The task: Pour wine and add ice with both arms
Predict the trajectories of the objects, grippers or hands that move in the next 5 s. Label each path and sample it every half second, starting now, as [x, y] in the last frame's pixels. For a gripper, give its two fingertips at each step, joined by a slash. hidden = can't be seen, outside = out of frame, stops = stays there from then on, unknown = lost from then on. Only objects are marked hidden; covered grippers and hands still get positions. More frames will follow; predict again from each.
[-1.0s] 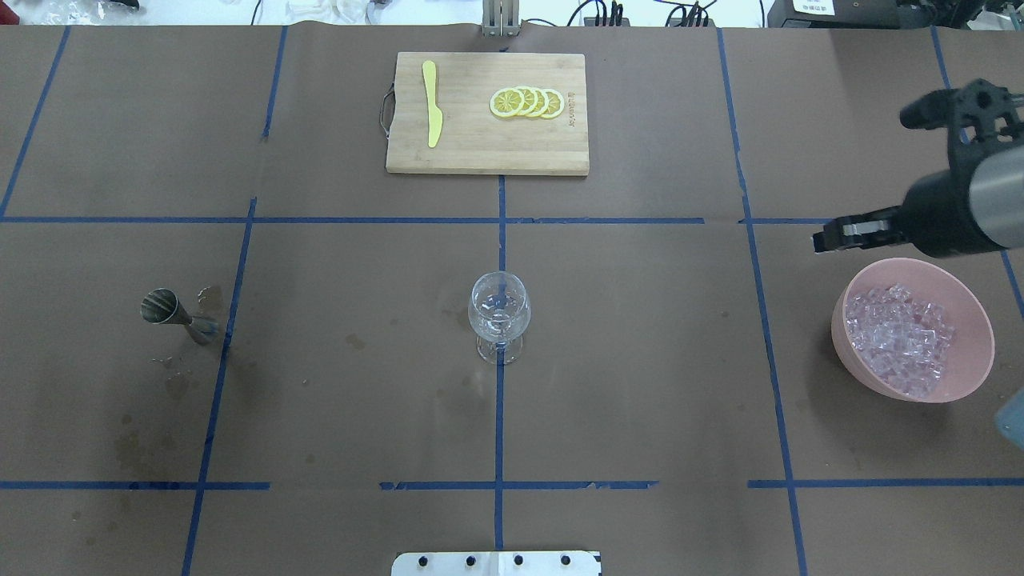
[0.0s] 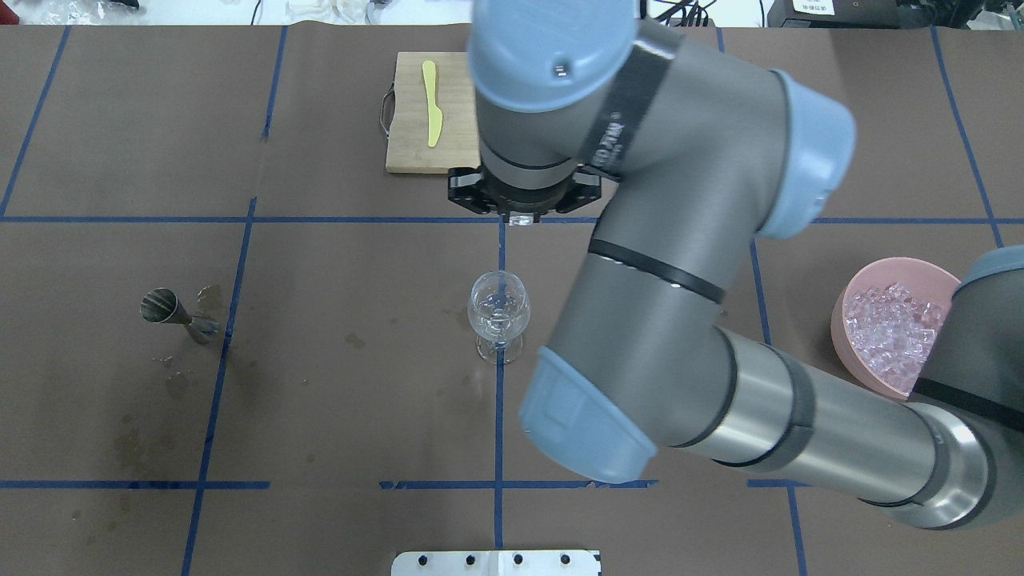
clear ice cube: [520, 219] [492, 257] [496, 292] hidden hidden hidden hidden hidden [499, 312] stops
robot's right gripper: [512, 217]/[535, 217] [475, 251]/[497, 250] [482, 287]/[504, 285] [500, 310]/[522, 308] [497, 304]/[519, 302] [492, 300]/[514, 298] [489, 301]/[511, 299] [465, 303]/[529, 297] [483, 290]/[562, 283] [644, 219]/[720, 201] [878, 170]/[947, 141]

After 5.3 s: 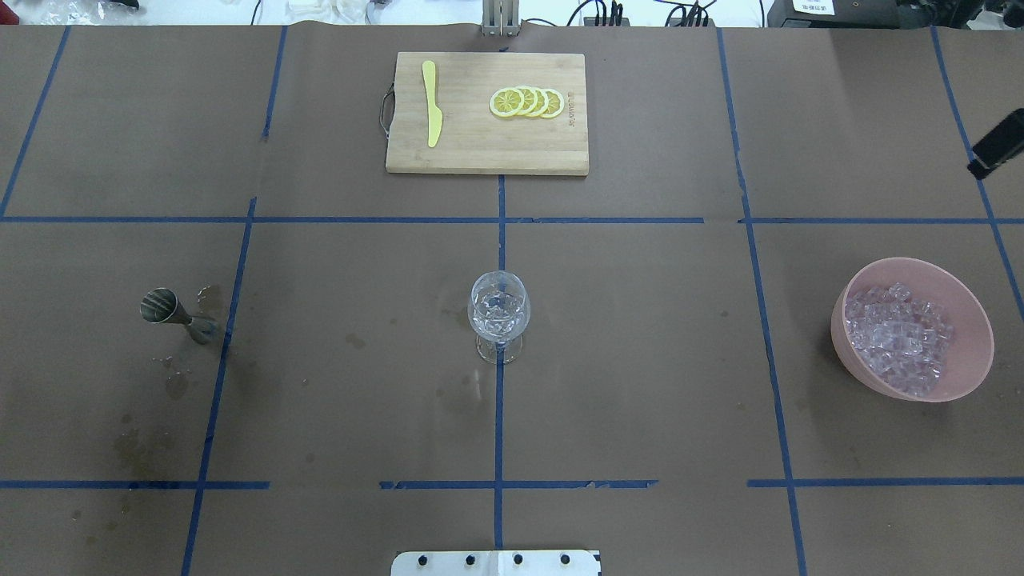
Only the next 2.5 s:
robot's right gripper: [982, 177]/outside outside outside stops

